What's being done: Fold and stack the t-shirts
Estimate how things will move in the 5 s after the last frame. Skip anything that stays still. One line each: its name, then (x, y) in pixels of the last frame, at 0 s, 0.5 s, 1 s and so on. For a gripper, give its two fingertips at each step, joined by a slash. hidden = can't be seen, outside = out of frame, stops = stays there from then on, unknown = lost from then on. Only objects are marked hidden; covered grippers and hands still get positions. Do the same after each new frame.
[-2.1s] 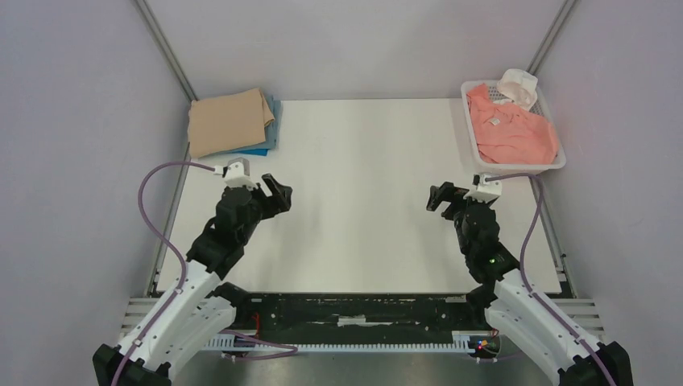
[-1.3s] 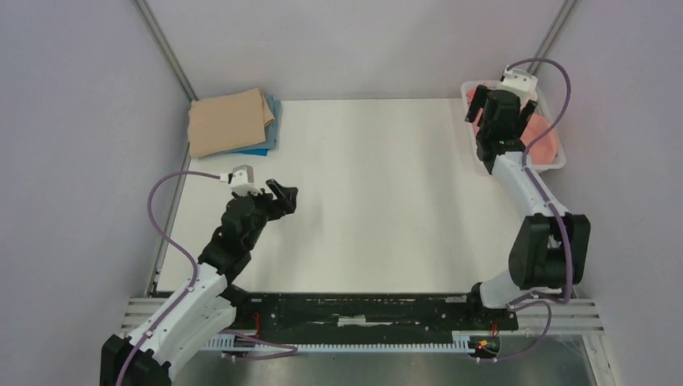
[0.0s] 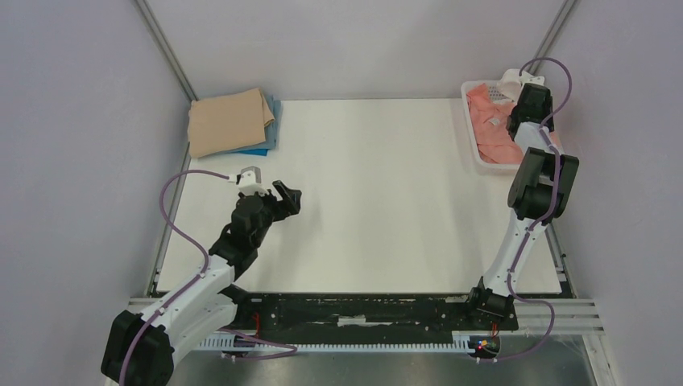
salmon pink t-shirt: (511, 131) (515, 128) (538, 101) (495, 79) (364, 116) (363, 208) (369, 208) stops
robot's left gripper: (277, 196)/(299, 191) (274, 197)/(296, 191) (272, 197)/(294, 190) (268, 193)/(290, 186) (259, 202)/(280, 192) (257, 217)/(277, 204) (286, 228)/(307, 217) (305, 222)/(318, 216) (306, 219)/(316, 215) (308, 221)/(318, 217) (314, 217)/(314, 217)
robot's right gripper: (544, 127)/(556, 126) (556, 124)/(556, 124) (604, 56)/(605, 56) outside (415, 51)/(415, 50) (417, 183)/(446, 182) (423, 203)/(451, 203) stops

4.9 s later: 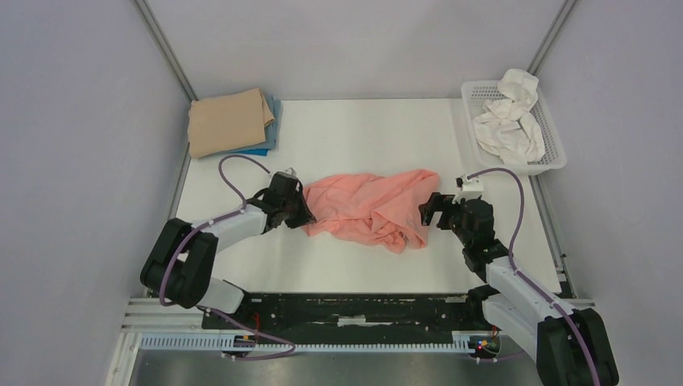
salmon pink t-shirt: (369, 208) (369, 208) (354, 209) (351, 211) (353, 211) (353, 211) (353, 211) (348, 208) (360, 192) (374, 193) (356, 220)
robot's left gripper: (314, 219)/(314, 219) (308, 208)/(308, 208) (282, 193)/(282, 193) (271, 196)/(271, 196) (273, 198)/(273, 198) (273, 198)/(273, 198) (274, 199)/(274, 199) (263, 182)/(263, 182) (200, 144)/(200, 144) (120, 159)/(120, 159) (197, 112)/(197, 112)
robot's right gripper: (420, 205)/(448, 205) (402, 217)/(430, 208) (409, 232)/(438, 226) (429, 229)/(460, 231) (385, 247)/(406, 229) (387, 226)/(409, 211) (387, 215)/(390, 213) (426, 180)/(426, 180) (484, 116)/(484, 116) (621, 89)/(621, 89) (516, 72)/(517, 72)

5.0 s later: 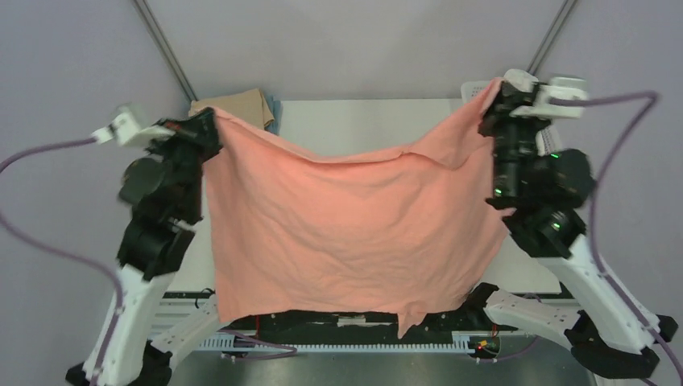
salmon pink t-shirt: (354, 222) (366, 221) (368, 212) (368, 212) (368, 212) (369, 205) (369, 204) (370, 200) (371, 190) stops
robot's left gripper: (212, 107)/(212, 107) (278, 142)/(279, 142) (286, 144)/(303, 134) (324, 192)/(344, 187) (320, 205)/(340, 200) (319, 204)/(340, 200) (309, 200)/(331, 196) (291, 202)/(312, 194) (295, 179)/(316, 170) (281, 197)/(303, 187) (248, 257)/(266, 238)
robot's right gripper: (501, 75)/(502, 75) (437, 129)/(441, 129) (421, 123)/(450, 123) (398, 155)/(421, 157) (389, 148)/(410, 151) (380, 90)/(399, 94) (402, 133)/(428, 136) (415, 179)/(441, 184) (422, 166)/(448, 174) (428, 177)/(456, 182) (432, 195)/(460, 201)

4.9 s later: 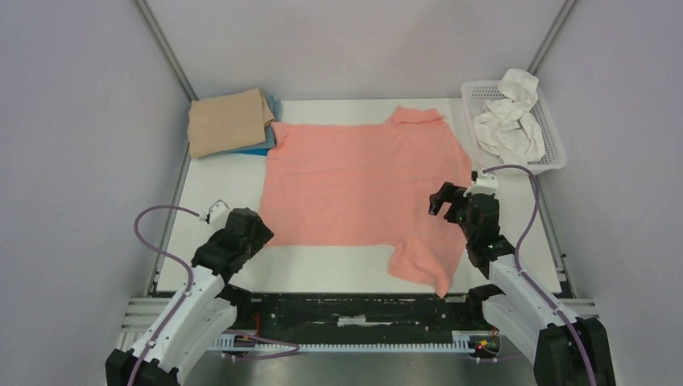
robot's left gripper: (248, 249)/(266, 231) (259, 245)/(267, 235) (265, 231)/(265, 231) (264, 230)/(264, 230) (262, 229)/(262, 229) (262, 231)/(262, 231) (256, 237)/(256, 237) (255, 244)/(255, 244) (264, 222)/(264, 222) (260, 199)/(260, 199) (258, 190)/(258, 190)
robot's right gripper: (432, 195)/(460, 201) (432, 196)/(460, 201) (433, 196)/(461, 202) (414, 211)/(443, 210) (410, 267)/(437, 258) (425, 279)/(431, 276) (429, 292)/(429, 291) (425, 277)/(426, 276) (431, 221)/(431, 221) (433, 192)/(434, 192) (431, 174)/(432, 174)

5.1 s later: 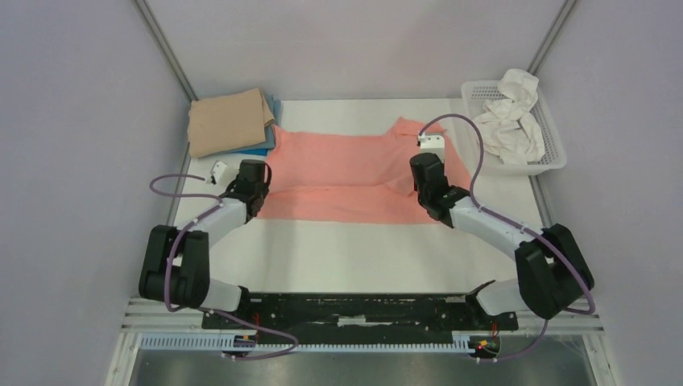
salmon pink t-shirt: (368, 177) (368, 177) (368, 177) (368, 177) (371, 183) (371, 218) (373, 226) stops
robot's left gripper: (259, 188)/(259, 188) (250, 182)/(261, 164) (275, 194)/(290, 178) (277, 195)/(293, 180) (295, 197)/(311, 182) (293, 243)/(310, 231) (277, 246)/(295, 232) (264, 189)/(282, 173) (272, 175)/(286, 164) (282, 175)/(282, 175) (278, 180)/(278, 180)
robot's right gripper: (428, 172)/(428, 172) (407, 147)/(436, 144) (391, 189)/(418, 186) (375, 152)/(402, 150) (396, 191)/(423, 190) (402, 228)/(430, 225) (404, 231)/(433, 228) (410, 195)/(441, 194) (413, 193)/(444, 191) (412, 196)/(443, 193) (415, 167)/(445, 170)

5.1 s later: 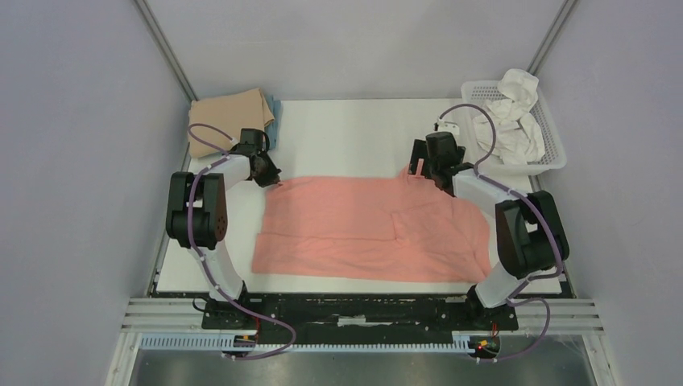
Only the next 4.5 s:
salmon pink t-shirt: (374, 227) (374, 227) (374, 227) (374, 225) (374, 222) (374, 220) (372, 222) (371, 227) (368, 234) (366, 240)
robot's left gripper: (278, 180)/(278, 180) (278, 180)/(278, 180) (278, 180)/(278, 180) (278, 180)/(278, 180) (278, 168)/(278, 168) (278, 163)/(278, 163) (276, 176)/(276, 176) (271, 188)/(271, 188) (264, 198)/(264, 198) (249, 225)/(265, 213)
robot's right gripper: (417, 166)/(446, 170) (425, 167)/(449, 180) (433, 164)/(453, 178) (441, 168)/(446, 171) (439, 156)/(439, 156) (430, 145)/(431, 145) (428, 162)/(429, 162) (435, 192)/(436, 192) (438, 220)/(438, 220) (431, 251)/(443, 250)

